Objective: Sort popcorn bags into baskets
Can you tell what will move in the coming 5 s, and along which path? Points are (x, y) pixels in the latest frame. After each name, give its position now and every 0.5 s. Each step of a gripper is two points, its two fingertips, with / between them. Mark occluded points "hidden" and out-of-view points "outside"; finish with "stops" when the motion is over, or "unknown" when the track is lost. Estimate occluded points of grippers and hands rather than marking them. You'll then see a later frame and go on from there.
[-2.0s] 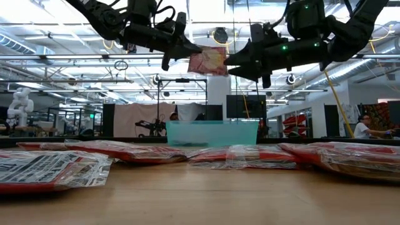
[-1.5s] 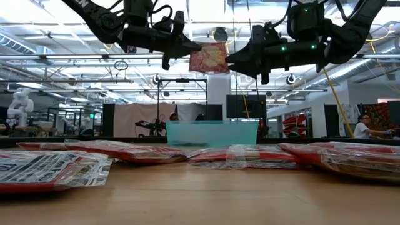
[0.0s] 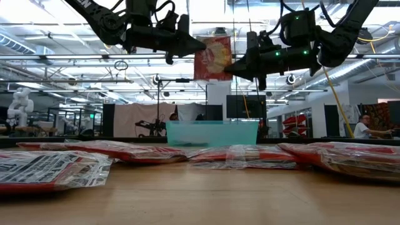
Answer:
red popcorn bag: (212, 59) (221, 80) (230, 102) (226, 99) (225, 98) (223, 102) (224, 105) (231, 107) (238, 110) (231, 115) (233, 122)
robot's left gripper: (206, 48)/(207, 47) (184, 66)/(194, 63) (181, 67)/(190, 64) (184, 69)/(191, 67) (189, 66)/(195, 63) (182, 60)/(187, 56) (181, 42)/(185, 34) (168, 15)/(171, 5) (167, 18)/(171, 8) (165, 25)/(169, 16) (165, 25)/(168, 17)
robot's right gripper: (226, 71)/(227, 71) (237, 91)/(237, 91) (242, 105)/(242, 105) (237, 100)/(237, 100) (237, 99)/(237, 99) (236, 99)/(236, 99) (229, 85)/(229, 85) (241, 85)/(241, 85) (247, 101)/(247, 101) (240, 108)/(240, 108) (239, 113)/(239, 113)

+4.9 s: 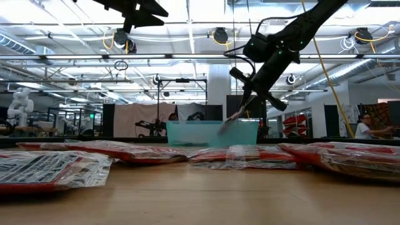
red popcorn bag: (233, 120) (233, 129) (232, 132) (233, 137) (234, 141) stops
red popcorn bag: (57, 148) (57, 148) (57, 148) (57, 148) (57, 148) (57, 148) (57, 148) (57, 148) (59, 146) (75, 144) (110, 123)
robot's left gripper: (165, 24)/(169, 16) (164, 26)/(168, 19) (163, 28)/(167, 21) (159, 38)/(163, 31) (99, 91)/(111, 85) (83, 94)/(102, 91) (74, 110)/(107, 103) (44, 131)/(87, 125) (25, 145)/(61, 143) (39, 159)/(41, 159) (85, 117)/(85, 117)
robot's right gripper: (239, 112)/(239, 112) (239, 120)/(240, 120) (238, 117)/(245, 121) (243, 97)/(249, 102) (251, 57)/(255, 64) (264, 42)/(266, 50) (268, 43)/(269, 50) (271, 55)/(273, 62) (274, 50)/(275, 58) (280, 46)/(281, 55) (280, 47)/(281, 55)

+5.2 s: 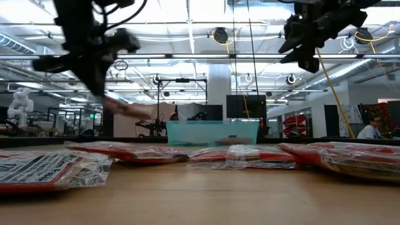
red popcorn bag: (127, 109) (172, 69) (185, 84) (191, 105) (190, 116) (187, 127) (188, 136) stops
robot's left gripper: (104, 101)/(104, 100) (155, 67)/(155, 67) (173, 81)/(173, 81) (178, 110)/(178, 110) (174, 115)/(174, 115) (171, 116)/(171, 116) (170, 117)/(171, 116) (187, 89)/(188, 89) (199, 95)/(199, 94) (197, 89)/(198, 88) (193, 95)/(194, 94)
robot's right gripper: (279, 53)/(280, 61) (269, 49)/(272, 58) (267, 48)/(270, 55) (270, 43)/(273, 51) (270, 43)/(273, 51) (270, 43)/(273, 51) (270, 43)/(273, 51) (270, 46)/(273, 54) (266, 53)/(270, 61) (317, 88)/(324, 94) (354, 117)/(364, 121)

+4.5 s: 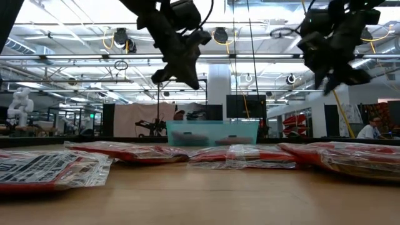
red popcorn bag: (348, 151) (348, 151) (348, 151) (348, 151) (348, 151) (348, 151) (348, 151) (348, 151) (348, 151) (345, 150) (328, 140)
robot's left gripper: (197, 89)/(198, 88) (193, 95)/(194, 94) (193, 94)/(194, 93) (193, 94)/(194, 93) (189, 81)/(190, 80) (173, 67)/(173, 66) (172, 68)/(174, 67) (175, 61)/(177, 60) (171, 45)/(173, 44) (170, 42)/(172, 40) (194, 57)/(196, 55)
robot's right gripper: (317, 88)/(324, 94) (354, 117)/(364, 121) (343, 140)/(364, 146) (341, 147)/(343, 148) (293, 122)/(293, 122) (335, 129)/(341, 134) (360, 133)/(374, 143) (360, 126)/(368, 136) (376, 137)/(381, 144) (393, 161)/(394, 162) (349, 135)/(349, 135)

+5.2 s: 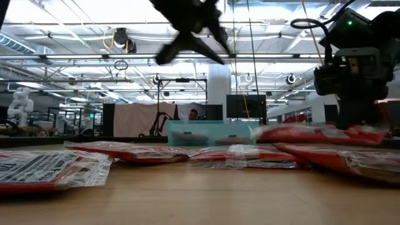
red popcorn bag: (320, 134) (290, 65) (264, 25) (250, 12) (240, 10) (238, 5) (216, 19) (203, 33) (204, 36) (204, 39) (215, 41)
robot's left gripper: (226, 64)/(233, 56) (227, 65)/(248, 39) (210, 22)/outside (222, 13)/outside (227, 2)/outside outside outside (213, 17)/(213, 18) (212, 20)/(212, 21) (216, 24)/(216, 27) (198, 17)/(208, 15)
robot's right gripper: (341, 126)/(341, 126) (314, 77)/(314, 77) (292, 26)/(292, 26) (275, 21)/(275, 21) (272, 15)/(273, 19) (271, 1)/(276, 14) outside/(267, 15) (228, 31)/(229, 45) (213, 40)/(212, 50) (213, 45)/(213, 47) (224, 44)/(224, 45)

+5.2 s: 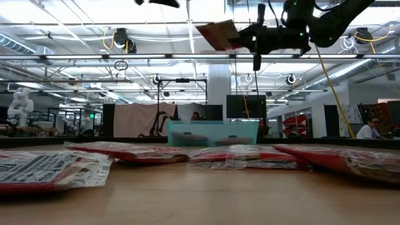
red popcorn bag: (220, 35) (226, 28) (232, 25) (233, 26) (231, 28) (228, 37) (231, 58) (225, 81) (229, 100) (233, 119) (232, 122)
robot's left gripper: (179, 7)/(189, 0) (179, 18)/(183, 9) (219, 35)/(226, 13) (233, 25)/(234, 22) (229, 26)/(229, 24) (223, 39)/(225, 33) (196, 61)/(205, 46) (191, 63)/(198, 52) (188, 67)/(196, 56) stops
robot's right gripper: (229, 38)/(229, 39) (236, 23)/(236, 24) (236, 24)/(236, 25) (238, 30)/(237, 32) (236, 28)/(237, 39) (237, 41)/(237, 42) (240, 50)/(240, 50) (229, 83)/(229, 83) (238, 106)/(238, 107) (238, 111)/(238, 111) (238, 113)/(238, 113)

